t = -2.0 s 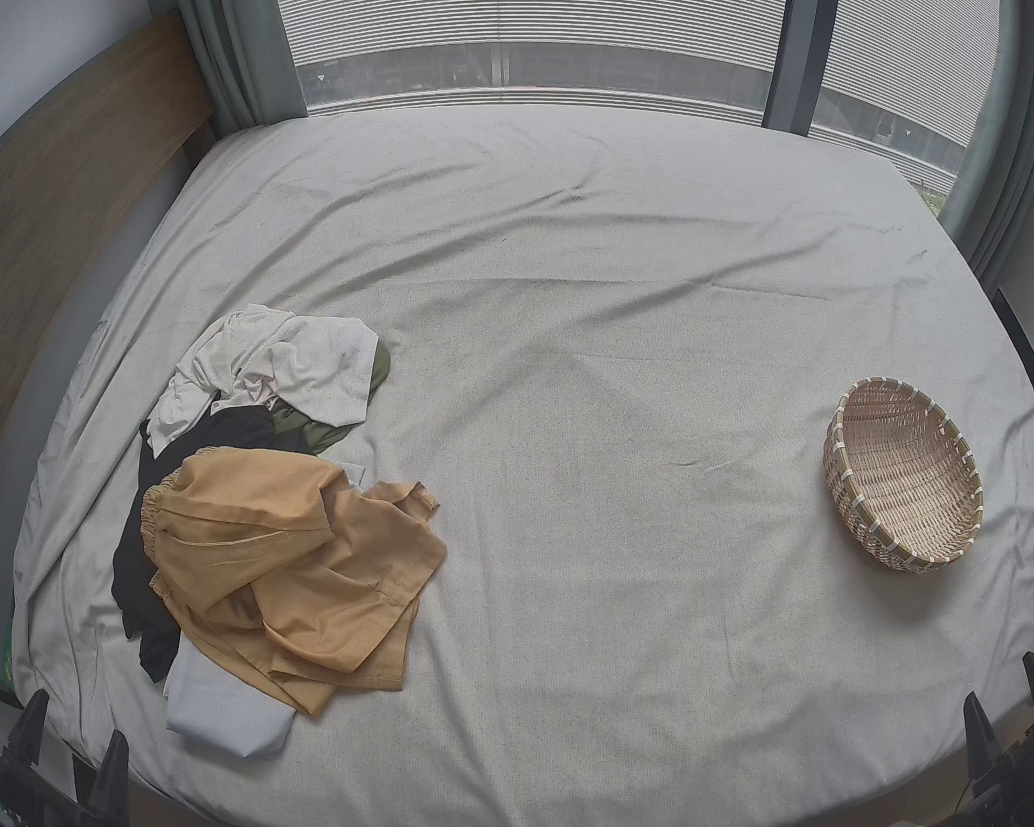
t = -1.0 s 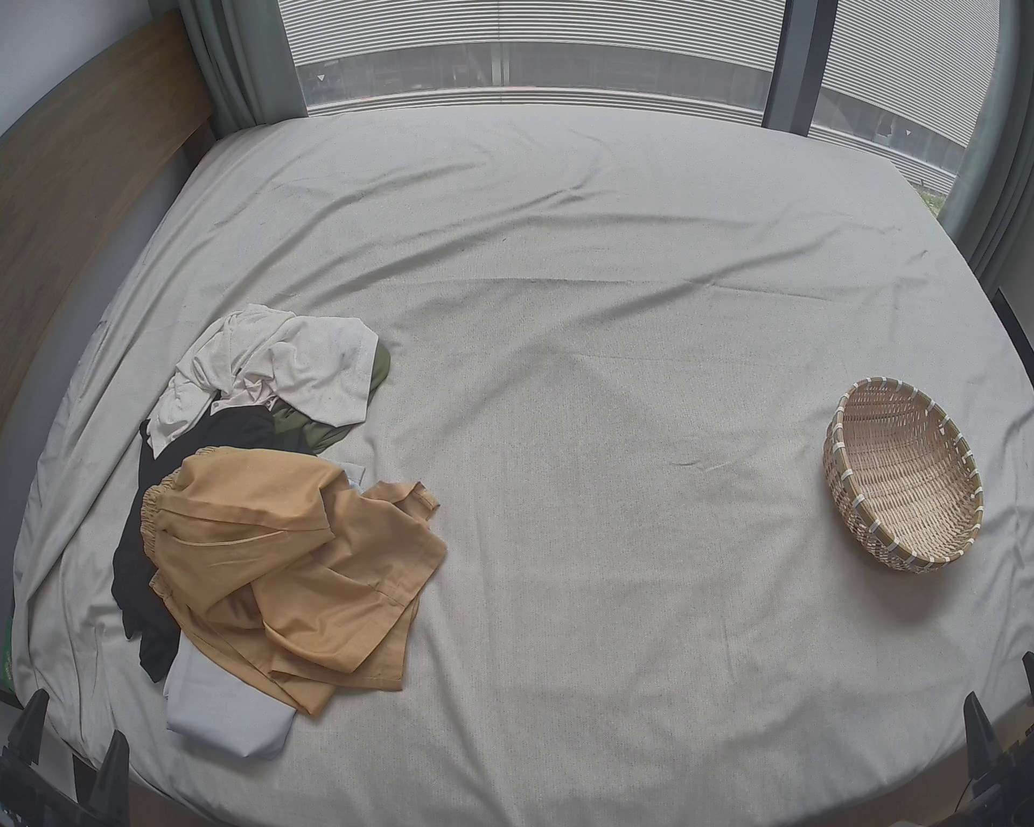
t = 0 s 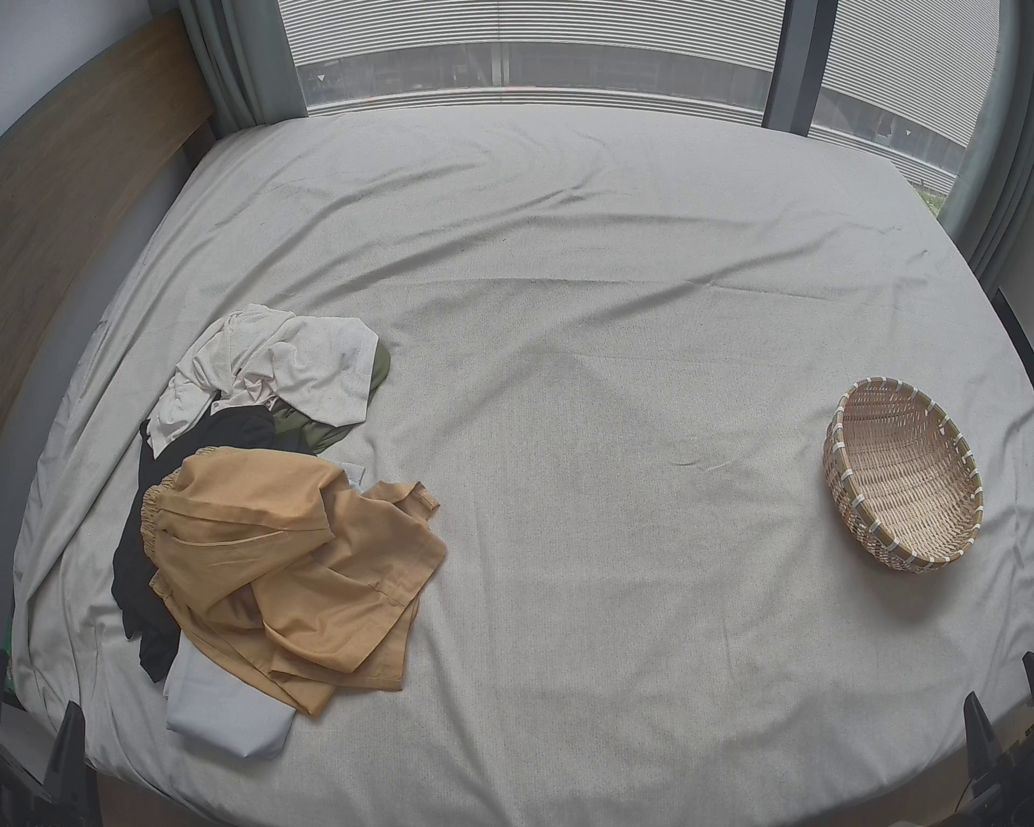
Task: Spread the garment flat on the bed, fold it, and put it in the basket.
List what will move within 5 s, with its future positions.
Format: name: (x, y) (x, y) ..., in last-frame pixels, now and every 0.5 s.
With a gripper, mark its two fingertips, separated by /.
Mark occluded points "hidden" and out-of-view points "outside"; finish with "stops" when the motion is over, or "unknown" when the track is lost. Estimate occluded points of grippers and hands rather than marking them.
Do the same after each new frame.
robot's left gripper: (5, 647)/(73, 702) (29, 623)/(78, 675) (98, 594)/(124, 609) (165, 607)/(199, 599) (219, 630)/(266, 617) (252, 651)/(306, 636) (290, 673)/(346, 661) (306, 685)/(363, 673) (309, 668)/(365, 656) (313, 660)/(368, 645) (343, 646)/(357, 640)

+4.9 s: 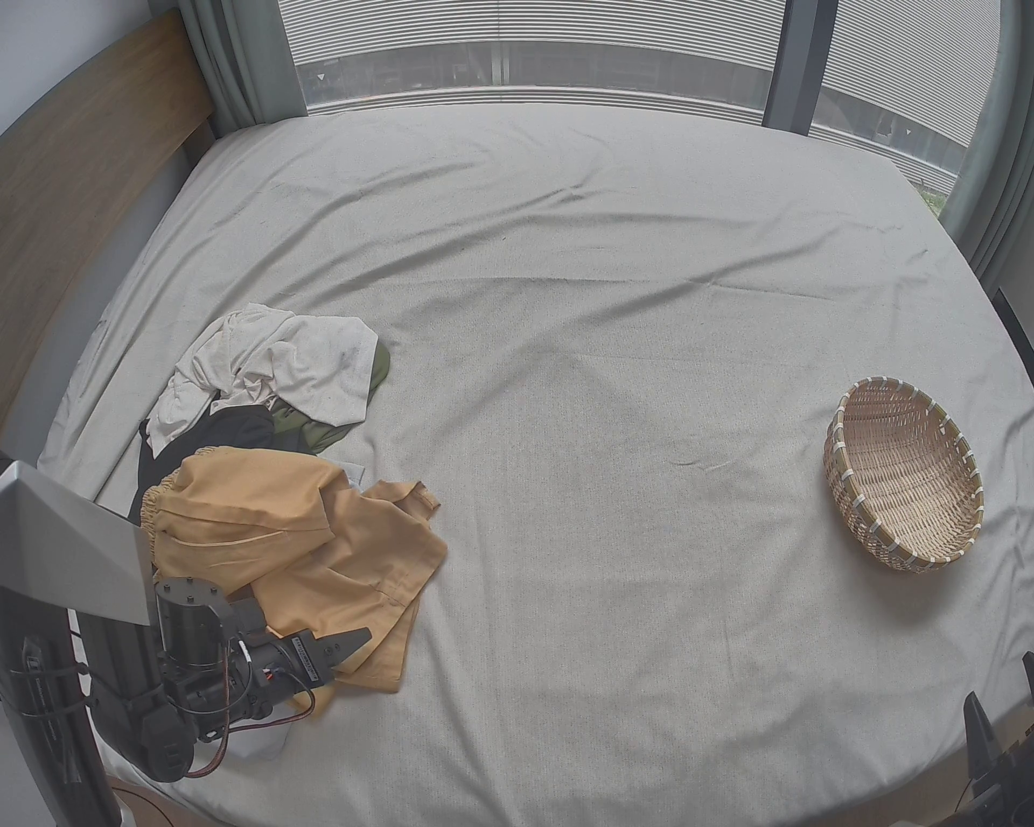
tan drawstring shorts: (291, 569) (299, 567) (312, 567) (335, 566) (383, 568) (439, 572) (485, 585) (520, 596) (531, 603) (541, 610) (549, 616)
robot's left gripper: (328, 647)/(365, 635) (385, 645)/(388, 644) (432, 644)/(435, 643) (485, 621)/(488, 621) (553, 609)/(557, 608) (625, 596)/(628, 596) (675, 613)/(679, 614) (724, 612)/(729, 612) (760, 617)/(764, 617) (743, 625)/(783, 630) (685, 693)/(762, 709)

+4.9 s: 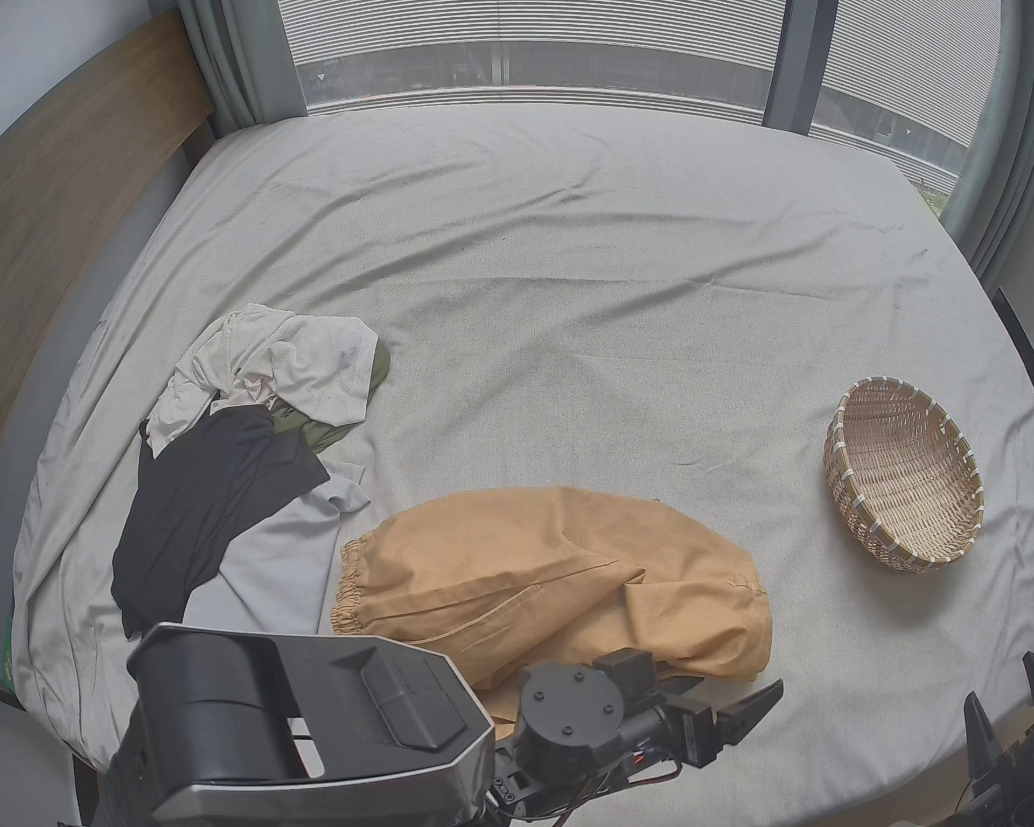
robot's left gripper: (698, 679)/(775, 693) (649, 698)/(734, 714) (514, 643)/(599, 649) (376, 615)/(439, 610) (329, 604)/(387, 595) (325, 630)/(386, 621) (336, 644)/(397, 637) (365, 635)/(426, 631) (389, 620)/(451, 618) (413, 604)/(417, 604) (402, 533)/(406, 533)

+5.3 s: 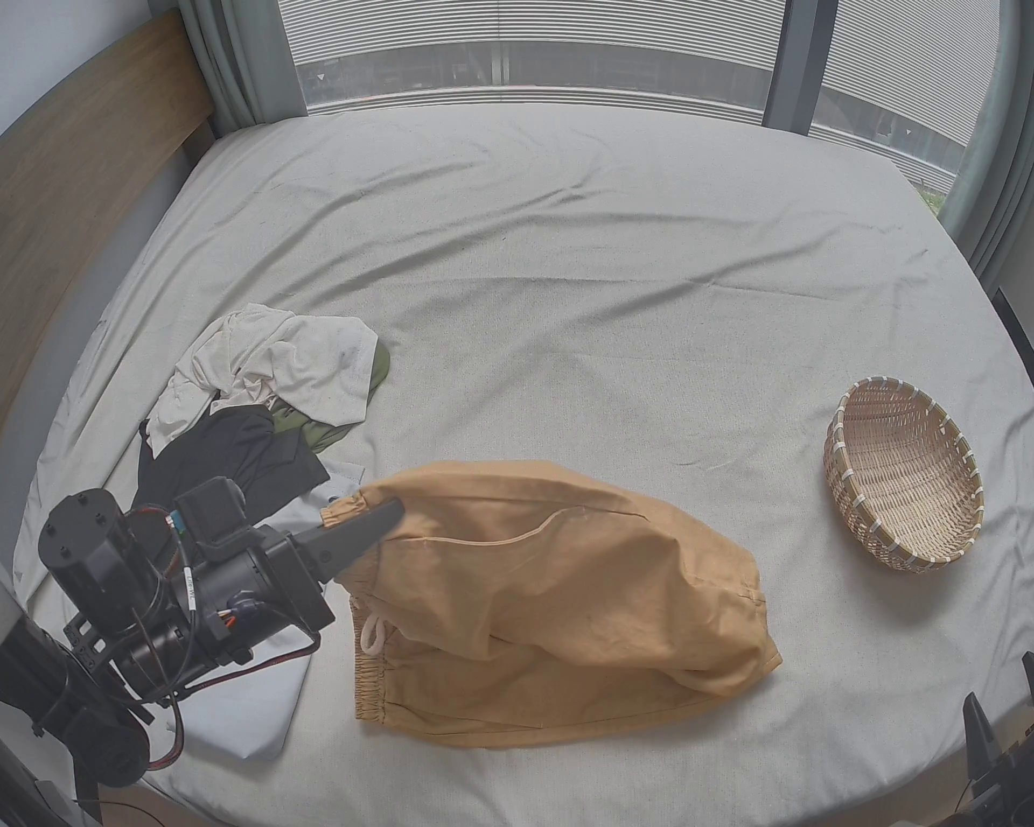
robot's left gripper: (391, 502)/(394, 502) (345, 491)/(347, 491) (364, 509)/(367, 509) (367, 502)/(369, 502) (368, 503)/(371, 503) (373, 503)/(376, 503) (377, 510)/(380, 510) stops
robot's right gripper: (975, 690)/(1029, 651) (976, 689)/(1029, 651) (998, 671)/outside outside (1016, 526)/(1017, 481) (961, 501)/(968, 482) (864, 490)/(893, 500) (819, 538)/(847, 565) (792, 552)/(821, 580) (762, 567)/(788, 597) (741, 573)/(766, 602)

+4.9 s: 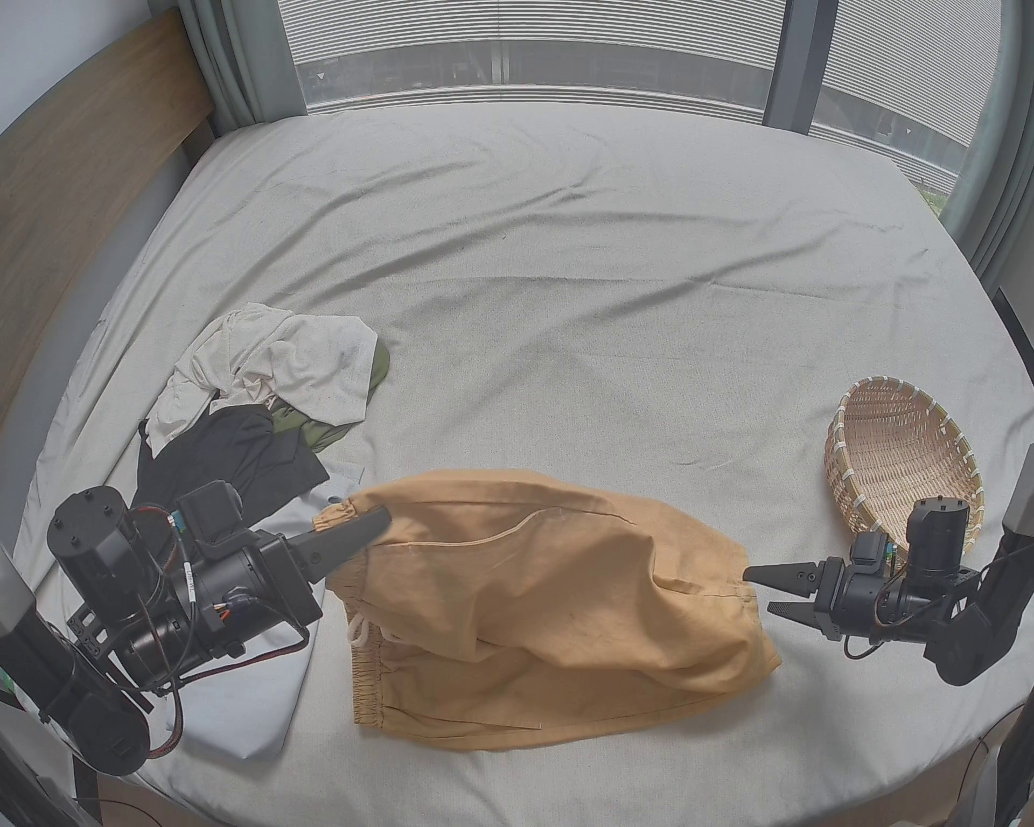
tan drawstring shorts: (540, 609) (540, 609) (549, 607) (562, 608) (564, 611) (561, 611) (564, 611) (571, 608) (578, 606) (567, 607) (564, 607)
robot's right gripper: (746, 571)/(770, 601) (732, 588)/(747, 603) (769, 566)/(769, 567) (812, 548)/(812, 550) (804, 553)/(805, 575) (787, 563)/(792, 584) (791, 561)/(791, 563) (821, 524)/(821, 525) (846, 526)/(846, 527) (819, 550)/(812, 563) (796, 559)/(795, 570)

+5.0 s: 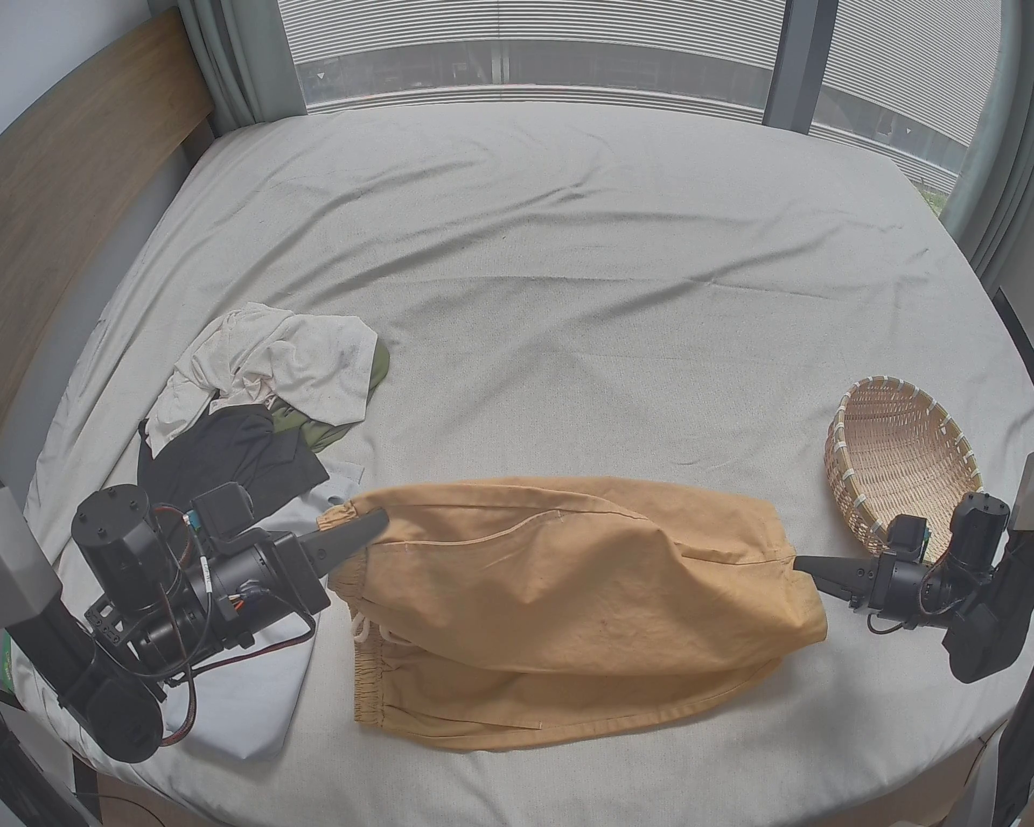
tan drawstring shorts: (564, 607) (564, 607) (564, 606) (565, 604) (565, 602) (564, 601) (563, 599) (562, 598) (565, 570) (574, 536) (574, 515)
robot's left gripper: (380, 516)/(383, 515) (381, 515)/(383, 515) (382, 518)/(385, 517) (383, 518)/(385, 517) (379, 500)/(382, 500) (378, 493)/(380, 493) (381, 496)/(383, 496) (381, 493)/(384, 493) (381, 428)/(384, 428) (373, 390)/(375, 390) (336, 375)/(338, 375)
robot's right gripper: (796, 559)/(795, 570) (777, 566)/(778, 576) (758, 564)/(760, 567) (758, 561)/(758, 561) (786, 532)/(785, 531) (782, 523)/(781, 518) (756, 530)/(757, 525) (754, 511)/(754, 511) (793, 471)/(793, 470) (854, 414)/(854, 414) (886, 388)/(886, 388)

